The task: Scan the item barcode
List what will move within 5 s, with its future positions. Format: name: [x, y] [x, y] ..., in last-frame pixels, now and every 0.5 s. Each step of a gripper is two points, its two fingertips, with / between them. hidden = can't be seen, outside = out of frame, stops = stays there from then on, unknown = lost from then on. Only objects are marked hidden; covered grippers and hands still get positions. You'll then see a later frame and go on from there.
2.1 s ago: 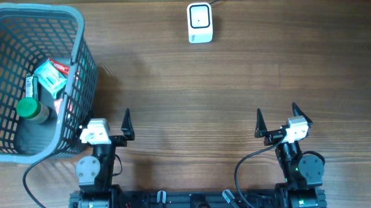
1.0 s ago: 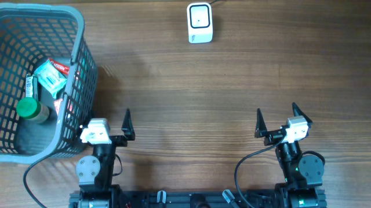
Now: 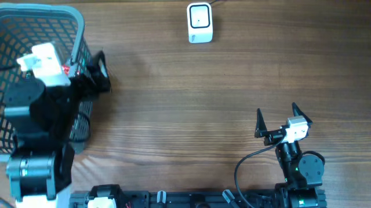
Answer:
green-lidded jar: hidden [32, 110] [32, 110] [33, 110] [34, 110] [34, 111] [34, 112] [34, 112] hidden hidden [55, 56]
robot's left gripper: [65, 63]/[102, 55] outside/[12, 66] [27, 113]/[40, 87] [28, 117]/[38, 91] [37, 121]/[44, 104] [7, 91]/[16, 63] [26, 119]/[36, 90] [38, 122]/[46, 96] [42, 119]/[47, 105] [10, 98]/[13, 78] [102, 67]/[114, 55]

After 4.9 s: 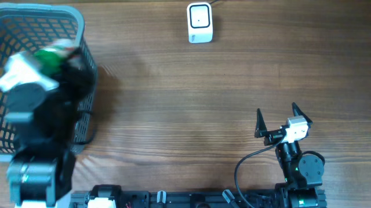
green-lidded jar: [55, 56] hidden hidden hidden [198, 98] stops
small pink packet: hidden [63, 106] [63, 106] [63, 106] [63, 106] [63, 106] [63, 106] hidden hidden hidden [99, 54]
robot's left gripper: [73, 65]/[84, 51] [153, 90]/[167, 83] [188, 99]/[204, 96] [191, 102]/[208, 106] [179, 60]/[210, 72] [24, 88]/[36, 52] [55, 111]/[61, 83] [70, 118]/[70, 92] [69, 107]/[70, 104] [23, 67]/[23, 65] [103, 51]/[104, 50]

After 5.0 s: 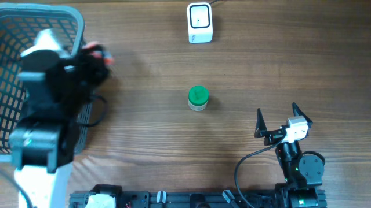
green-lidded jar: [198, 98] [203, 99] [207, 99] [210, 99] stops
robot's left gripper: [103, 51]/[104, 50] [177, 82]/[178, 82] [167, 93]/[194, 92] [163, 59]/[166, 58] [150, 91]/[159, 89] [153, 102]/[175, 98] [165, 97]/[190, 90] [167, 96]/[192, 94] [156, 97]/[181, 95] [150, 99]/[176, 97] [149, 92]/[176, 88]

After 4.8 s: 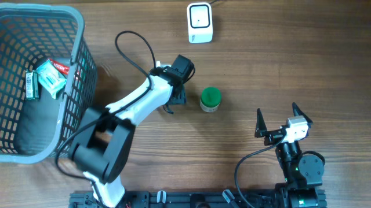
small pink packet: hidden hidden [155, 93] hidden [175, 80] stops
teal wipes pack: [51, 78] [51, 78] [51, 78] [51, 78] [51, 78] [51, 78] [51, 78] [51, 78] [51, 78] hidden [163, 83]
robot's left gripper: [149, 99]/[175, 97] [152, 80]/[162, 77] [143, 86]/[143, 86] [184, 92]/[184, 92] [159, 66]/[183, 55] [38, 69]/[59, 36] [32, 99]/[33, 68] [52, 99]/[53, 73] [62, 79]/[62, 78] [40, 67]/[40, 66] [119, 59]/[120, 58]

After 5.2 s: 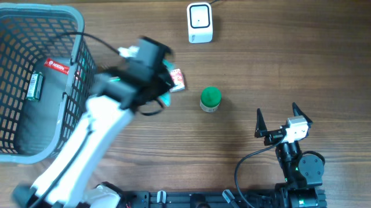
teal wipes pack: [163, 83] [184, 108] [183, 107] [178, 102] stops
red Nescafe stick: [64, 69] [64, 69] [64, 69] [64, 69] [64, 69] [64, 69] [64, 69] hidden hidden [166, 74] [187, 111]
robot's left gripper: [162, 84]/[163, 83] [189, 112]/[197, 108] [166, 98]/[191, 84] [63, 59]/[84, 28] [38, 69]/[51, 41] [57, 75]/[70, 51] [61, 78]/[79, 60] [68, 77]/[68, 77] [35, 53]/[35, 53] [150, 75]/[150, 75] [194, 124]/[194, 124]

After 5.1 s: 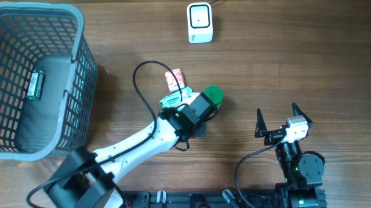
large green pouch: [76, 95] [76, 95] [76, 95] [76, 95] [77, 95] [63, 104] [63, 104] [63, 104] [63, 104] [52, 86] [24, 55]
robot's left gripper: [193, 124]/[195, 124] [155, 74]/[189, 69] [36, 68]/[36, 29] [60, 79]/[31, 56] [72, 80]/[45, 62] [56, 79]/[38, 54] [44, 95]/[41, 65] [31, 83]/[57, 65] [59, 103]/[84, 93] [66, 95]/[66, 95] [14, 34]/[14, 34]

